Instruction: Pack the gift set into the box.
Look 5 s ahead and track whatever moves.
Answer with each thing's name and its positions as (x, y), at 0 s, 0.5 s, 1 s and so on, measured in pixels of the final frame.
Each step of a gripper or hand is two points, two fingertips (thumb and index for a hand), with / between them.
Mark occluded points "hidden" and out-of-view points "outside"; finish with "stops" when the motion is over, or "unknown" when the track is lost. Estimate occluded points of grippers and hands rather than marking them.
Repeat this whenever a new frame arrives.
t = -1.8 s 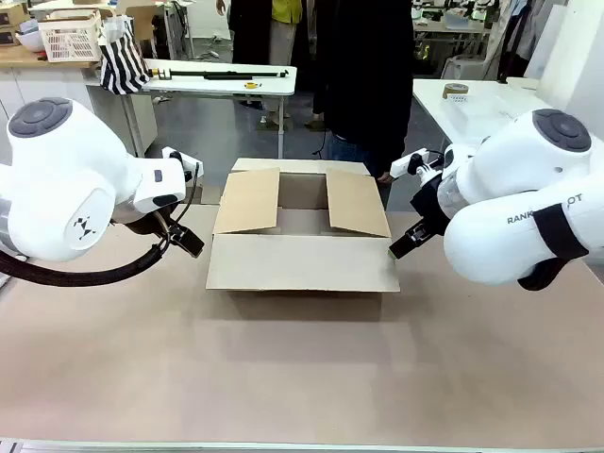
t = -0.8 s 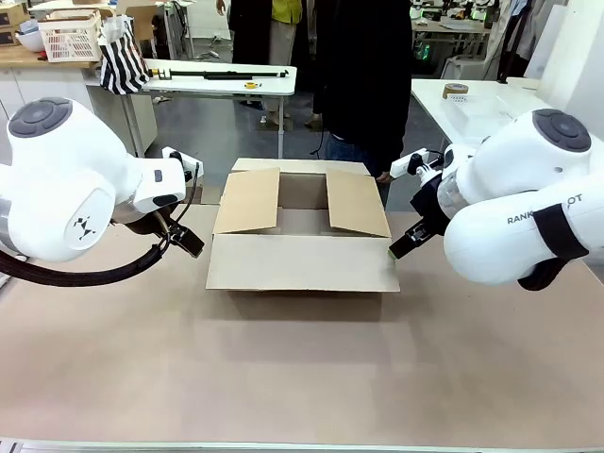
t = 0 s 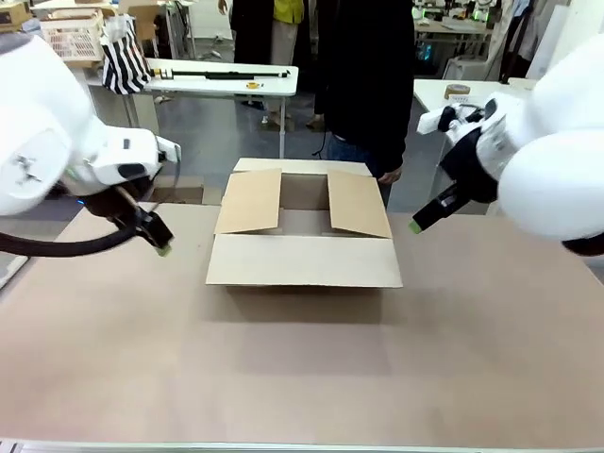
gray CAMPUS pencil case: hidden hidden hidden (516, 156) (516, 156) (516, 156) (514, 145) (510, 127) (506, 109) (488, 100) (478, 101)
hand on the left: (396, 178)/(385, 183) (395, 177)/(383, 182) (396, 177)/(384, 182) (395, 177)/(383, 182) (395, 177)/(383, 182) (445, 147)/(439, 158) (489, 123)/(486, 137) (507, 115)/(504, 129) (525, 107)/(521, 121) (513, 102)/(509, 112) (502, 104)/(496, 111)
robot's left gripper: (163, 251)/(128, 229) (164, 259)/(129, 237) (194, 232)/(164, 218) (162, 192)/(153, 216) (129, 173)/(129, 209) (156, 141)/(151, 177) (296, 85)/(258, 119) (309, 124)/(269, 147) (313, 172)/(269, 174) (318, 196)/(278, 186) (295, 202)/(257, 192)
robot's right gripper: (448, 205)/(414, 225) (463, 199)/(426, 219) (457, 224)/(424, 235) (505, 146)/(507, 108) (514, 144)/(520, 99) (520, 143)/(526, 98) stops

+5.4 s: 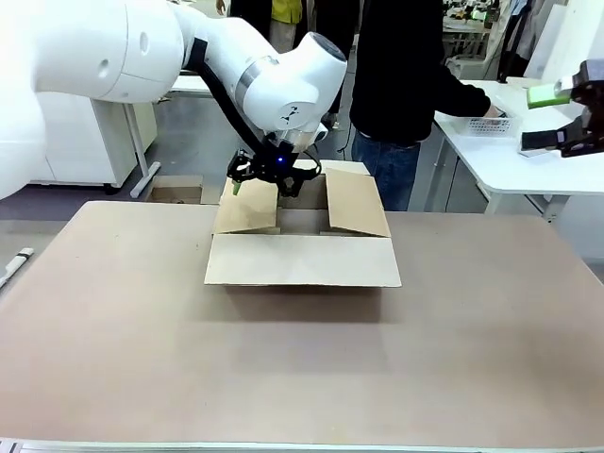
brown cardboard box: (303, 224) (302, 223) (301, 221) (300, 221) (299, 221) (298, 221) (297, 221) (296, 221) (292, 221) stops
hand on the left: (501, 112)/(495, 119) (522, 119)/(523, 123) (543, 125)/(551, 127) (540, 123)/(547, 126) (521, 117)/(520, 121) (503, 110)/(494, 116) (495, 109)/(484, 116) (484, 107)/(475, 116) (459, 105)/(450, 116) (445, 111)/(433, 121) outside
hand on the right: outside outside outside outside outside outside outside outside (492, 69)/(497, 79) (508, 102)/(516, 110) outside
robot's left gripper: (276, 206)/(238, 193) (268, 191)/(230, 176) (253, 170)/(214, 155) (221, 162)/(179, 153) (199, 169)/(156, 173) (212, 164)/(179, 187) (220, 161)/(189, 186) (217, 167)/(185, 189) (193, 180)/(161, 203) stops
robot's right gripper: (520, 143)/(526, 98) (520, 143)/(526, 98) (520, 143)/(526, 98) (520, 143)/(525, 98) (520, 143)/(525, 98) (520, 143)/(525, 98) (520, 143)/(525, 98) (520, 143)/(526, 98) (520, 143)/(526, 98) (487, 149)/(475, 118) (384, 162)/(344, 162)

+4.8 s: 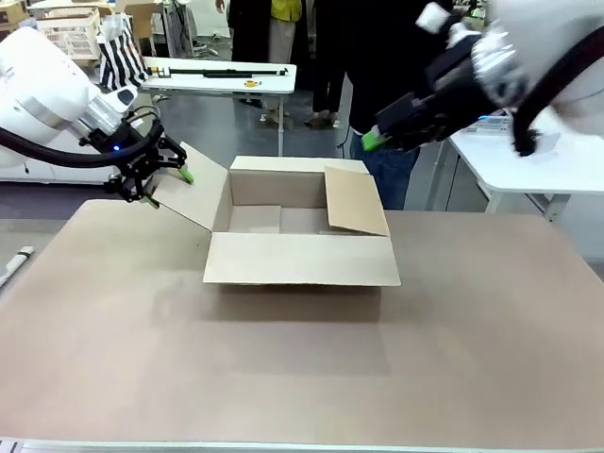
robot's right gripper: (404, 152)/(369, 145) (381, 164)/(342, 163) (374, 160)/(333, 157) (364, 168)/(322, 171) (346, 193)/(307, 200) (366, 189)/(329, 198) (384, 163)/(345, 173) (417, 149)/(375, 158) (420, 151)/(378, 160) (429, 162)/(386, 167) (451, 182)/(409, 175)

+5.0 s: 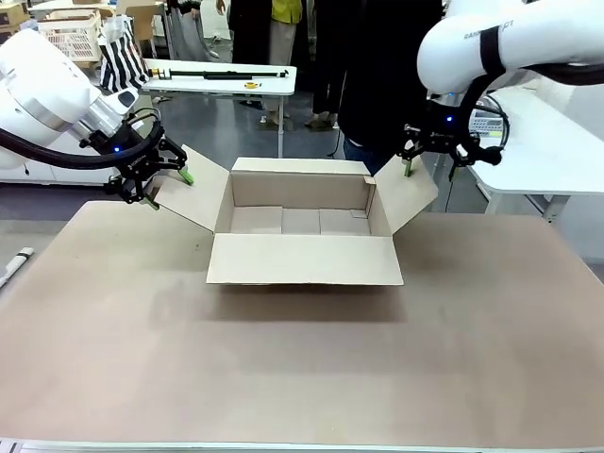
white perforated plastic basket: (482, 115) (482, 115) (482, 115) (477, 115) (471, 115) (458, 113) (419, 112) (359, 121) (317, 110) (297, 183) (298, 197)
gray CAMPUS pencil case: (484, 110) (484, 110) (484, 110) hidden hidden hidden hidden (364, 123) (326, 110) (311, 180) (311, 197)
small white case: hidden hidden hidden hidden hidden hidden hidden (350, 110) (321, 97) (310, 160) (310, 176)
hand on the left: outside outside (382, 169)/(374, 174) (400, 152)/(393, 158) (418, 136)/(413, 142) (428, 120)/(426, 130) (394, 111)/(394, 124) (312, 109)/(310, 121) (260, 95)/(247, 105) (239, 160)/(225, 165) (241, 178)/(226, 185)
hand on the right: outside outside outside outside outside outside (415, 92)/(424, 96) (387, 99)/(395, 103) (369, 92)/(378, 98) (361, 165)/(375, 171) (358, 178)/(373, 188)

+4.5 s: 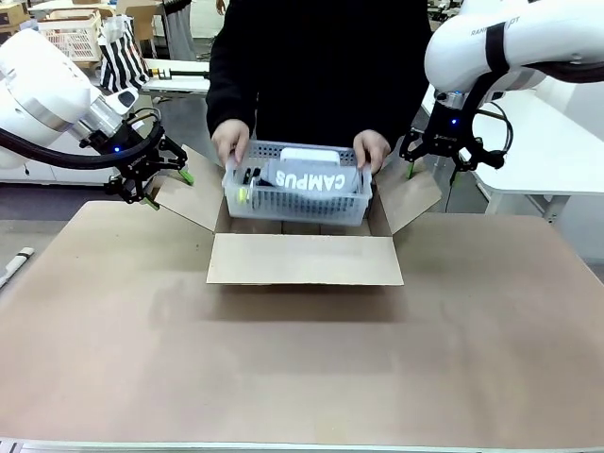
white perforated plastic basket: (297, 183) (298, 197) (299, 210) (300, 218) stops
gray CAMPUS pencil case: (311, 180) (311, 197) (311, 214) (311, 224) stops
small white case: (310, 160) (310, 176) (310, 192) (310, 202) stops
hand on the left: (239, 160)/(225, 165) (241, 178)/(226, 185) (243, 196)/(228, 205) (244, 207)/(229, 217) outside outside outside outside outside outside outside
hand on the right: (361, 165)/(375, 171) (358, 178)/(373, 188) (355, 191)/(372, 206) (354, 199)/(371, 216) outside outside outside outside outside (386, 203)/(390, 211) (388, 190)/(397, 198)
robot's left gripper: (192, 183)/(160, 207) (192, 183)/(160, 207) (192, 183)/(160, 207) (192, 183)/(160, 207) (192, 183)/(160, 207) (192, 183)/(160, 207) (192, 183)/(160, 207) (165, 130)/(151, 171) (67, 87)/(94, 148) (89, 88)/(108, 146) (89, 90)/(108, 147)
robot's right gripper: (450, 186)/(409, 177) (450, 186)/(409, 177) (450, 186)/(409, 177) (450, 186)/(409, 177) (450, 186)/(409, 177) (450, 186)/(409, 177) (450, 186)/(409, 177) (459, 170)/(423, 142) (530, 156)/(524, 98) (504, 157)/(489, 105) (507, 157)/(492, 105)

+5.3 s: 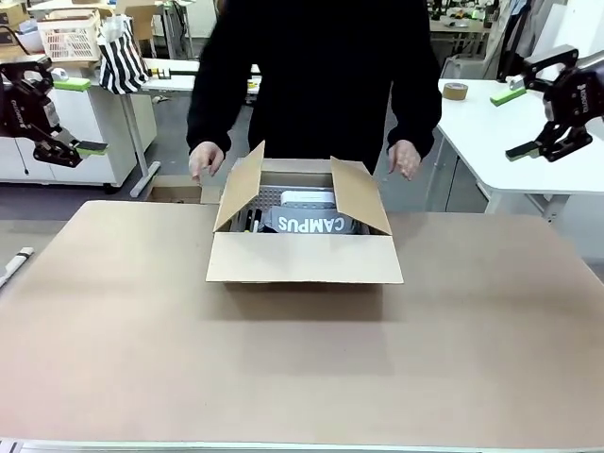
brown cardboard box: (304, 221) (304, 217) (304, 217) (304, 228) (304, 227) (303, 225) (302, 225) (302, 225) (299, 240) (314, 241) (315, 254)
hand on the left: (212, 175)/(197, 183) (228, 175)/(221, 183) (241, 175)/(238, 185) (245, 176)/(232, 190) (237, 195)/(226, 214) (231, 208)/(221, 234) (249, 200)/(243, 220) (262, 208)/(251, 231) (258, 208)/(224, 234) (293, 171)/(272, 190) (283, 194)/(258, 205)
hand on the right: (391, 171)/(407, 177) (379, 172)/(384, 182) (367, 174)/(369, 186) (347, 176)/(363, 190) (324, 179)/(340, 194) (316, 178)/(336, 194) (315, 178)/(336, 194) (295, 172)/(316, 190) (316, 193)/(333, 202) (316, 169)/(338, 188) (333, 191)/(350, 200)

